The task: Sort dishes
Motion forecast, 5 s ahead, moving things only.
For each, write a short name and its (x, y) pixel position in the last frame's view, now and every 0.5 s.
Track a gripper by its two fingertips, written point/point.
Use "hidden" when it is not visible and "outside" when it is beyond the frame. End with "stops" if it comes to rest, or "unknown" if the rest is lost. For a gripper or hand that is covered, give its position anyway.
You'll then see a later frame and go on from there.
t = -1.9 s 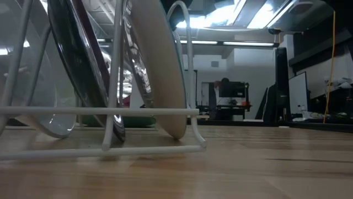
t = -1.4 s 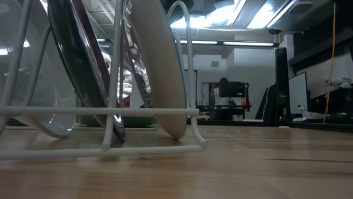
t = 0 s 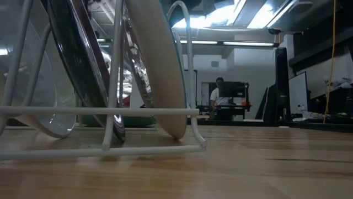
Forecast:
green plate: (117, 121) (117, 121) (117, 121) (117, 120) (117, 119) (115, 96) (112, 68) (109, 40) stops
left gripper: (146, 91)/(160, 94) (147, 99)/(158, 105) (148, 107)/(156, 117) (149, 111)/(155, 120) (149, 112)/(154, 118) (146, 91)/(151, 96) (142, 66)/(147, 70) (139, 41)/(144, 44) stops

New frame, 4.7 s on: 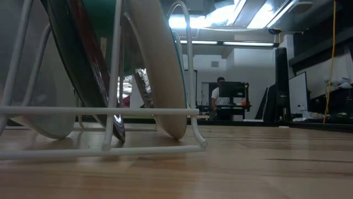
green plate: (109, 38) (109, 38) (109, 36) (106, 30) (108, 38) (107, 35) (101, 22) hidden hidden hidden hidden
left gripper: (138, 39)/(143, 41) (138, 39)/(143, 41) (138, 36)/(143, 39) (132, 14)/(138, 17) (130, 8)/(135, 11) outside outside outside outside outside outside

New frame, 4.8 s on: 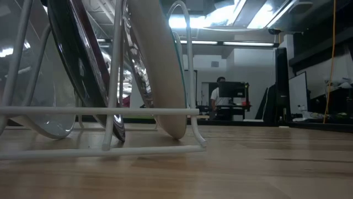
green plate: hidden hidden hidden hidden hidden (6, 46) (6, 61) (13, 66) (12, 66) (14, 67) (15, 67)
beige plate with blue rim: (154, 64) (154, 64) (154, 64) (159, 64) (165, 66) (168, 68) (169, 68) (170, 69) (163, 70) (160, 72) (159, 72)
glossy black plate: (84, 61) (84, 61) (84, 61) (89, 61) (106, 64) (119, 65) (120, 65) (121, 66) (114, 68) (112, 69) (111, 70)
white plate: (32, 66) (32, 66) (32, 66) (34, 66) (41, 65) (46, 63) (47, 63) (51, 63) (47, 63) stops
left gripper: outside outside outside outside outside (23, 14)/(29, 16) (24, 19)/(30, 22) (28, 21)/(34, 23) (26, 21)/(31, 23) (24, 17)/(32, 18) (26, 21)/(40, 20)

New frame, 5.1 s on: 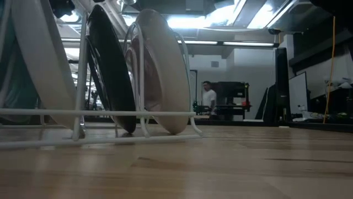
white wire dish rack: (97, 98) (94, 98) (91, 97) stops
green plate: (15, 67) (13, 69) (11, 71) (9, 72) stops
beige plate with blue rim: (159, 72) (156, 73) (152, 74) (149, 75) stops
left gripper: (26, 22)/(42, 21) (27, 18)/(43, 17) (27, 14)/(43, 14) (28, 10)/(44, 10) outside outside (41, 27)/(60, 26) (44, 35)/(63, 34) (42, 38)/(61, 35) (52, 39)/(74, 38) (61, 44)/(86, 44)
right gripper: outside outside outside outside outside outside outside outside outside (295, 15)/(302, 24) (290, 39)/(295, 48)

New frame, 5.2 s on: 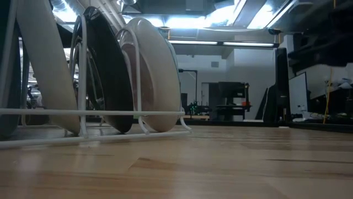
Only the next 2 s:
left gripper: (63, 47)/(88, 47) (63, 50)/(89, 50) (63, 53)/(89, 53) stops

